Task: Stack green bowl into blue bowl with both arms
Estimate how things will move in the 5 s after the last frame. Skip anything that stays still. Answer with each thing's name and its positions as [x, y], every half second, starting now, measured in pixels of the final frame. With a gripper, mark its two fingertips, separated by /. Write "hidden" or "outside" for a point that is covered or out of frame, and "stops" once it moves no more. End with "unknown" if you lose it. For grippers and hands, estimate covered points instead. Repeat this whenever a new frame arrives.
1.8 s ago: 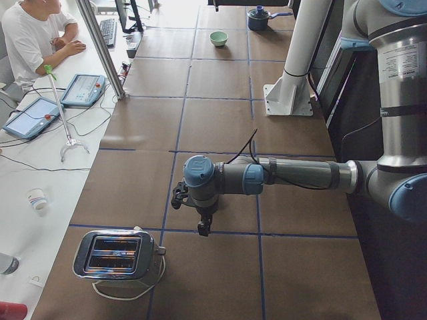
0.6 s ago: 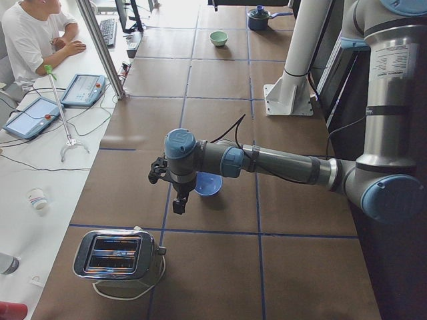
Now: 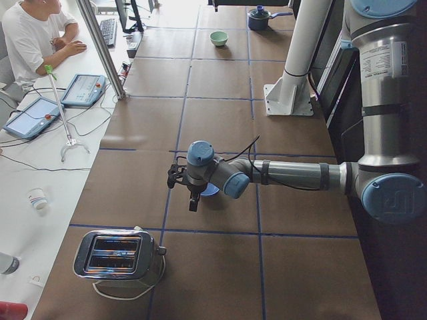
blue bowl: [207, 183] [207, 183] [206, 183] [206, 166] [205, 132] [204, 99] [208, 97] [211, 95] stops
robot's left gripper: [193, 208]/[197, 188] [206, 205]/[207, 187] [208, 200]/[208, 190] [205, 187]/[205, 186] [195, 142]/[195, 141] [208, 108]/[208, 108] [213, 102]/[213, 101] [214, 104]/[213, 98] [204, 110]/[204, 98] [176, 151]/[184, 137] [186, 215]/[194, 194]

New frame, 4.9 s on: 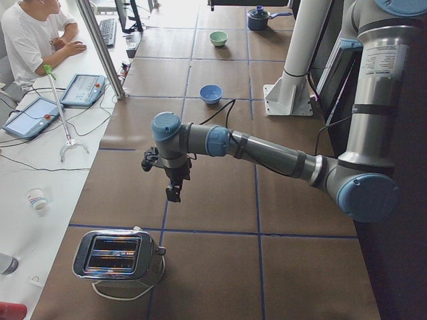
green bowl: [219, 39] [219, 39] [219, 39] [219, 39] [212, 44] [205, 50] [206, 65] [210, 82] [212, 91] stops
robot's left gripper: [179, 201]/[188, 181] [193, 229]/[201, 206] [194, 226]/[201, 202] [194, 225]/[201, 202] stops
robot's right gripper: [217, 17]/[215, 12] [219, 23]/[218, 18] [222, 37]/[221, 32] [224, 42]/[223, 39] [222, 41]/[222, 41] [211, 48]/[211, 48] [214, 71]/[214, 71] [220, 86]/[220, 86] [221, 88]/[221, 88] [220, 88]/[221, 88] [209, 80]/[213, 75]

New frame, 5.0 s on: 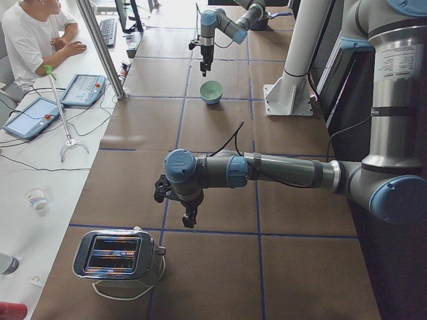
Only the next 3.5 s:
robot's left gripper: [194, 222]/[200, 199] [193, 227]/[200, 204] [201, 234]/[206, 210] stops
robot's right gripper: [209, 80]/[213, 75] [196, 55]/[199, 49] [198, 27]/[198, 21] [217, 14]/[215, 9] [223, 12]/[221, 7] stops

